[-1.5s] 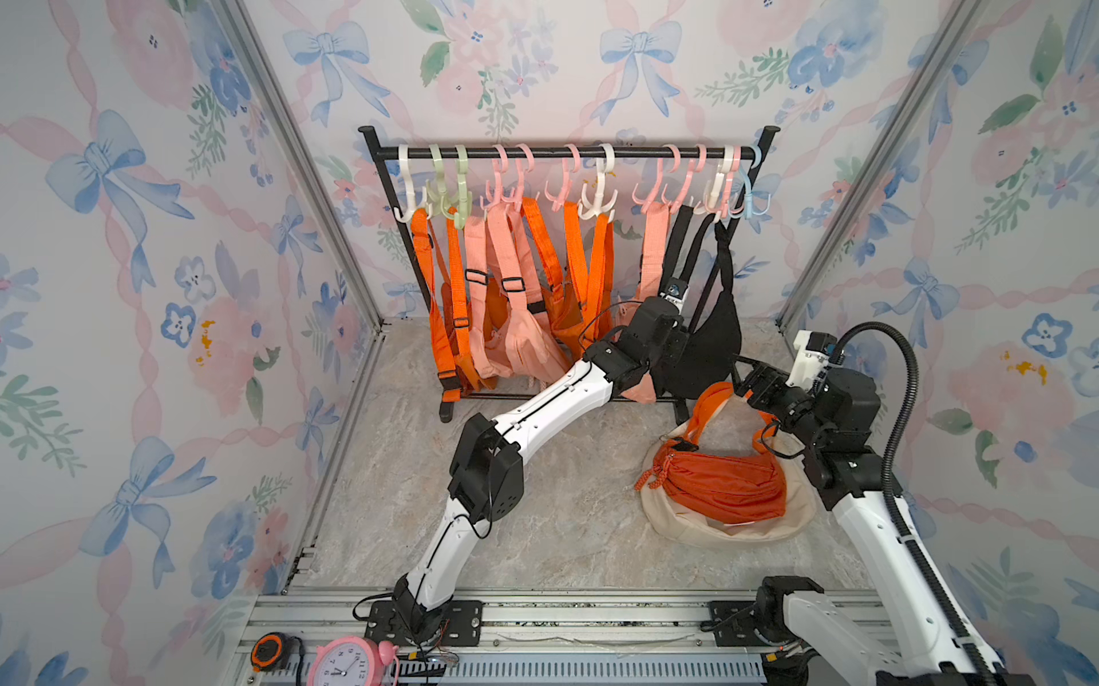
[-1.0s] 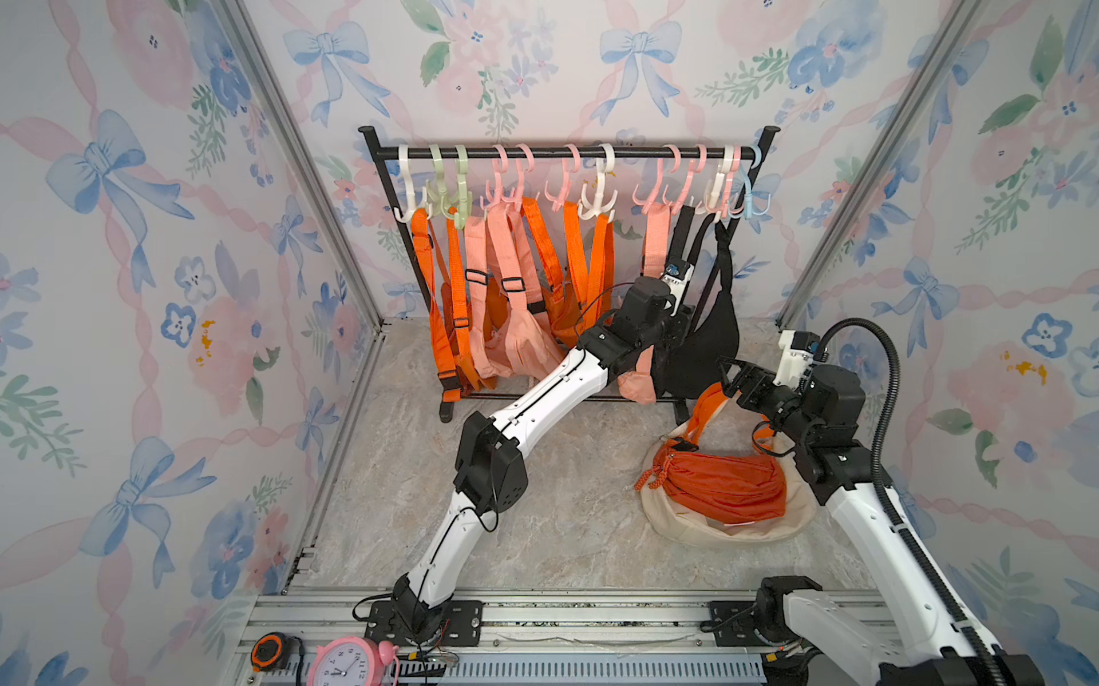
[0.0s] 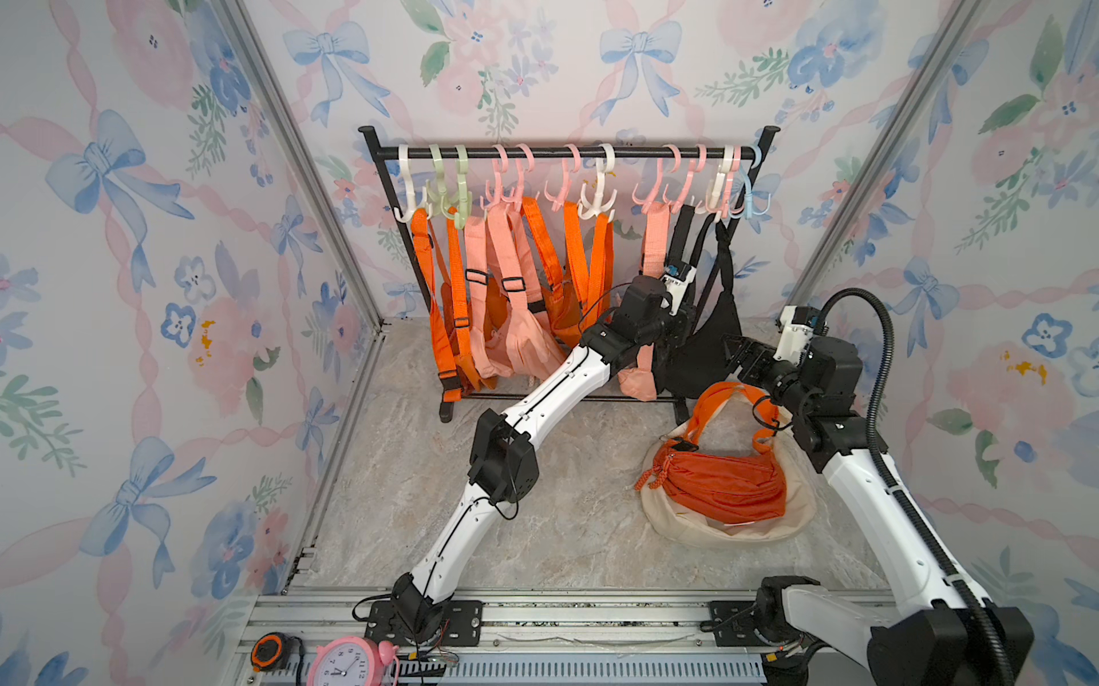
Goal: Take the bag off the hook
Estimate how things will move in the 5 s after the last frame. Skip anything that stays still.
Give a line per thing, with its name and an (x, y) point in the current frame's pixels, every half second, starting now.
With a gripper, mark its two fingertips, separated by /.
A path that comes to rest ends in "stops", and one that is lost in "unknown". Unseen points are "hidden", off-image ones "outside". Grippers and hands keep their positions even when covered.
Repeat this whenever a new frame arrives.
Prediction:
robot's left gripper: (694, 308)/(695, 308) (696, 298)/(696, 298) (689, 295)/(690, 295) (692, 301)/(693, 301) (692, 298)/(693, 299) (674, 299)/(683, 302) (679, 301)/(693, 307) (687, 303)/(688, 303) (687, 303)/(687, 304) (690, 294)/(691, 294) (702, 274)/(702, 274)
robot's right gripper: (722, 339)/(751, 347) (731, 299)/(762, 304) (725, 269)/(740, 268) (727, 263)/(739, 262) (721, 265)/(729, 264) (718, 270)/(723, 269) (719, 272)/(719, 272) (719, 273)/(719, 273) (721, 272)/(722, 272) (741, 256)/(741, 256) (750, 259)/(750, 259)

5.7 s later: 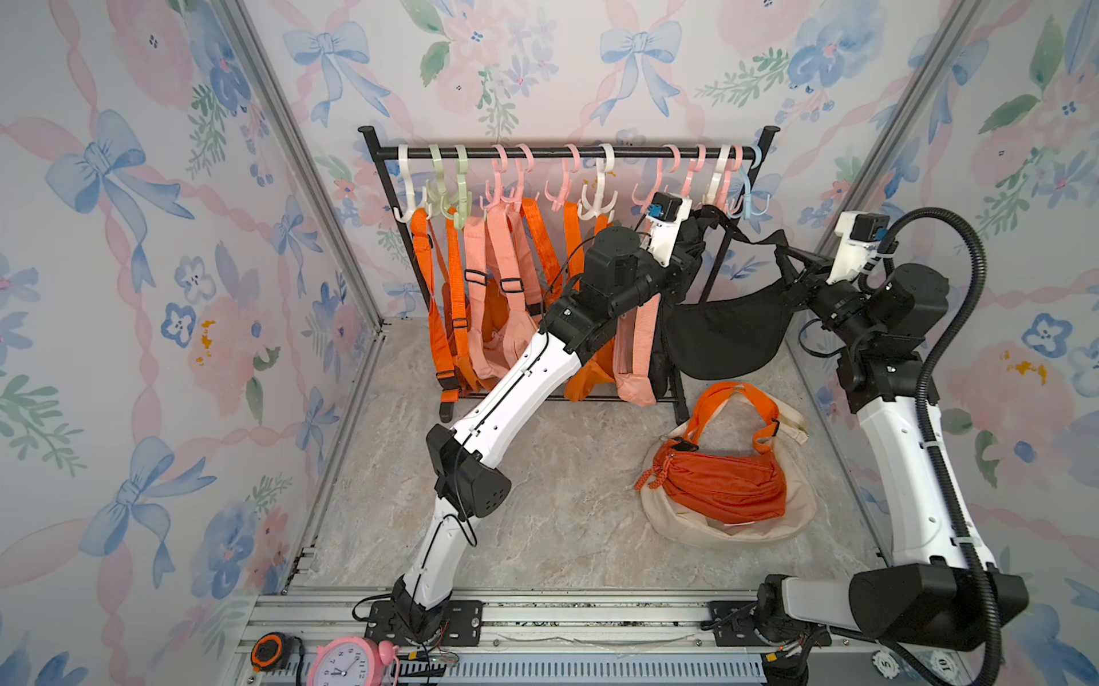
large black sling bag: (723, 328) (722, 317) (720, 315) (742, 344) (750, 412) (757, 481) (750, 518) (745, 509) (759, 508) stops
robot's left gripper: (704, 246)/(705, 246) (679, 215)/(680, 216) (663, 211)/(663, 211) (708, 243)/(708, 244) (710, 317)/(711, 317) (716, 404)/(716, 404) (704, 413)/(704, 414) (695, 386)/(695, 387) (693, 375)/(694, 375) (703, 370)/(703, 371) (697, 374)/(711, 384)
robot's right gripper: (775, 251)/(775, 251) (785, 228)/(785, 228) (795, 224)/(795, 224) (850, 258)/(850, 258) (876, 359)/(876, 359) (920, 450)/(920, 450) (869, 471)/(869, 471) (863, 438)/(863, 438) (853, 443)/(853, 443) (821, 432)/(821, 432) (817, 414)/(828, 435)

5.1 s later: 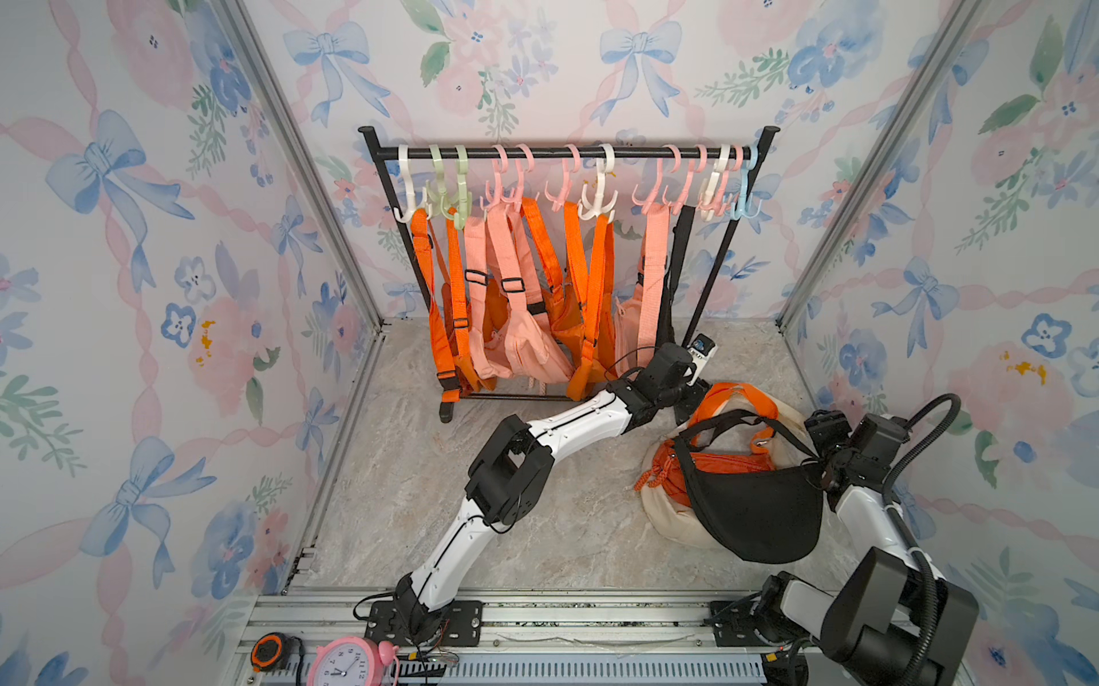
black crescent sling bag: (666, 334) (666, 334) (666, 334) (666, 334) (666, 334) (667, 335) (667, 335) (668, 336) (664, 346) (661, 356) (655, 365)
robot's left gripper: (695, 374)/(712, 386) (686, 365)/(706, 379) (665, 368)/(688, 384) (638, 369)/(660, 383) (659, 324)/(677, 334) (666, 313)/(682, 321) (681, 308)/(695, 314) (671, 307)/(689, 315) (679, 315)/(679, 315) (661, 309)/(662, 309) (625, 304)/(625, 304)
robot's right gripper: (818, 410)/(832, 436) (823, 373)/(845, 405) (806, 357)/(833, 380) (751, 376)/(781, 382) (712, 385)/(742, 389) (709, 387)/(742, 388) (718, 392)/(754, 390) (723, 400)/(760, 397) (714, 393)/(750, 395) (708, 350)/(748, 350) (697, 304)/(733, 305)

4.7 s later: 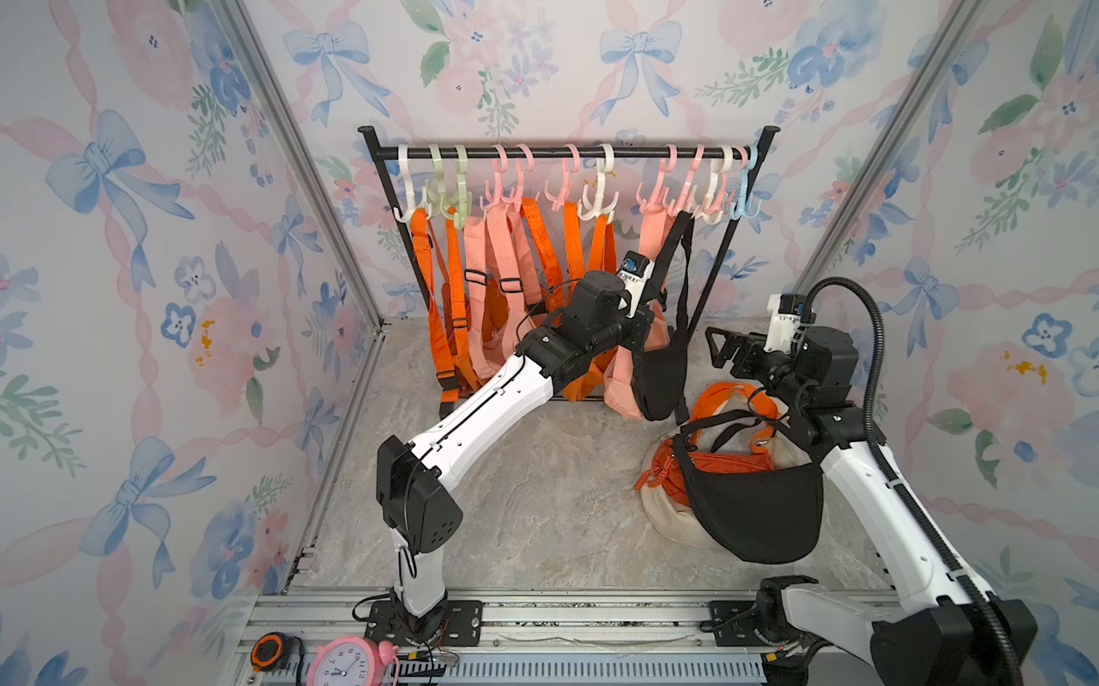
black crescent sling bag: (659, 360) (653, 367) (649, 364) (651, 360) (658, 357) (666, 350) (683, 350) (697, 381) (724, 439) (756, 484) (769, 509)
robot's left gripper: (647, 308)/(648, 308) (617, 304)/(618, 304) (612, 303)/(612, 303) (610, 303)/(611, 303) (620, 297)/(620, 297) (635, 279)/(636, 279) (654, 281)/(654, 281) (669, 303)/(669, 303) (686, 330)/(686, 331) (733, 393)/(733, 393) (721, 432)/(721, 433)
robot's right gripper: (707, 332)/(746, 335) (687, 290)/(722, 289) (670, 265)/(700, 263) (675, 255)/(680, 255) (682, 264)/(682, 264) (682, 257)/(682, 257) (709, 251)/(709, 251) (759, 277)/(759, 277) (850, 328)/(850, 328) (936, 393)/(936, 393) (889, 431)/(889, 431)

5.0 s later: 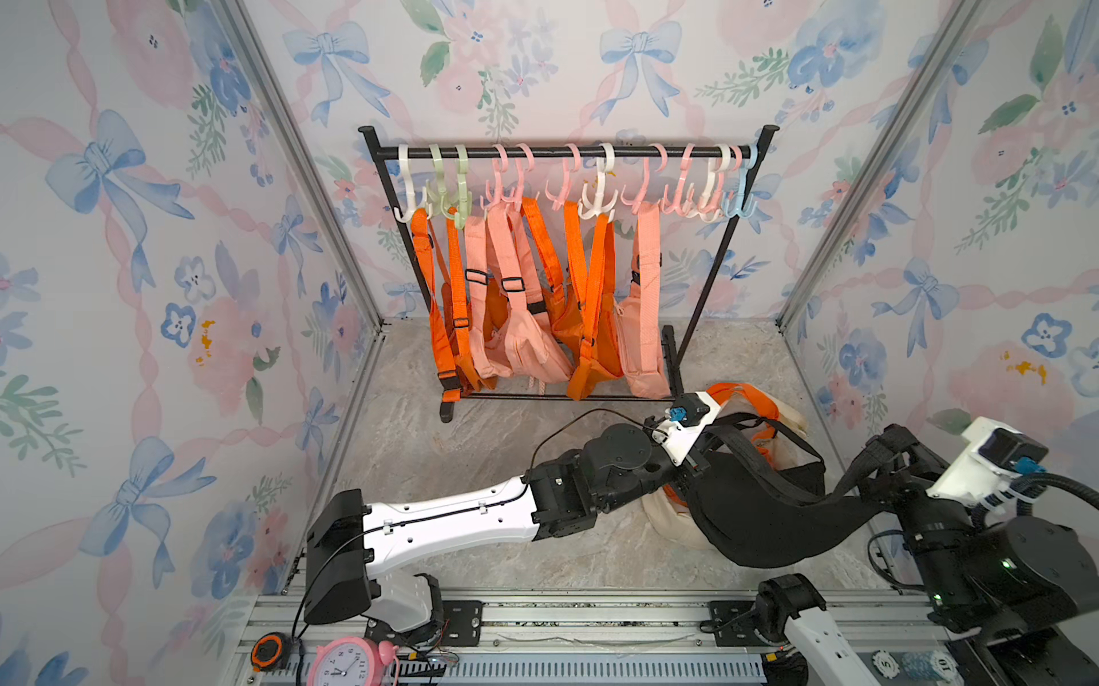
black crescent sling bag: (768, 509) (789, 509) (788, 520) (754, 509) (752, 502) stops
robot's left gripper: (722, 432)/(722, 433) (756, 442)/(757, 442) (736, 428)/(736, 429) (698, 410)/(699, 410) (685, 394)/(686, 394) (672, 398)/(676, 400) (666, 397)/(693, 410) (664, 379)/(697, 397) (631, 347)/(666, 361) (639, 315)/(672, 323) (653, 326)/(654, 327)
robot's right gripper: (885, 430)/(885, 430) (964, 434)/(964, 434) (896, 433)/(897, 433) (821, 388)/(821, 388) (807, 385)/(807, 385) (776, 384)/(797, 400) (775, 372)/(805, 396) (785, 355)/(821, 379) (757, 363)/(796, 374) (747, 384)/(786, 389) (737, 380)/(775, 384)

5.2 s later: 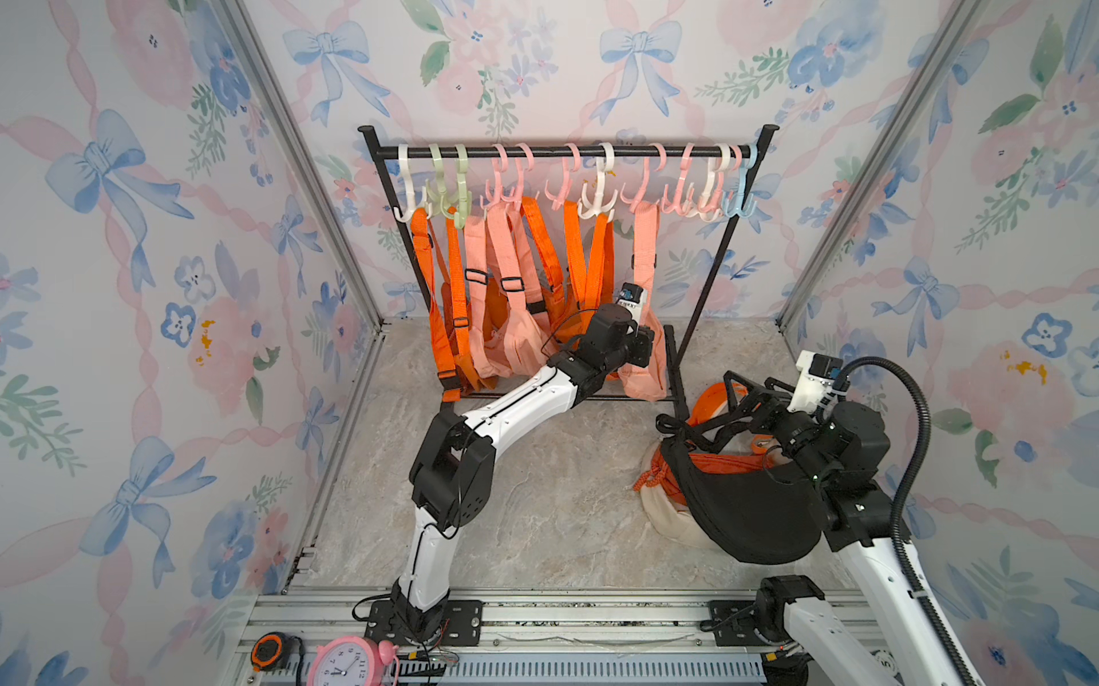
pink sling bag: (642, 336) (639, 343) (630, 350) (629, 348) (625, 346) (628, 345) (631, 341) (636, 334) (654, 341) (709, 381) (761, 437)
robot's left gripper: (649, 330)/(649, 330) (633, 320)/(634, 320) (606, 319)/(607, 319) (593, 317)/(593, 317) (582, 312)/(583, 312) (587, 307)/(587, 307) (604, 294)/(605, 294) (608, 285)/(609, 285) (625, 291)/(625, 291) (671, 330)/(672, 330) (742, 405)/(742, 405)
robot's right gripper: (725, 378)/(763, 381) (705, 352)/(742, 351) (677, 303)/(712, 296) (640, 277)/(676, 261) (629, 264)/(658, 254) (636, 254)/(637, 254) (643, 250)/(643, 250) (654, 243)/(654, 243) (685, 241)/(685, 241) (783, 267)/(783, 267) (878, 348)/(878, 348)

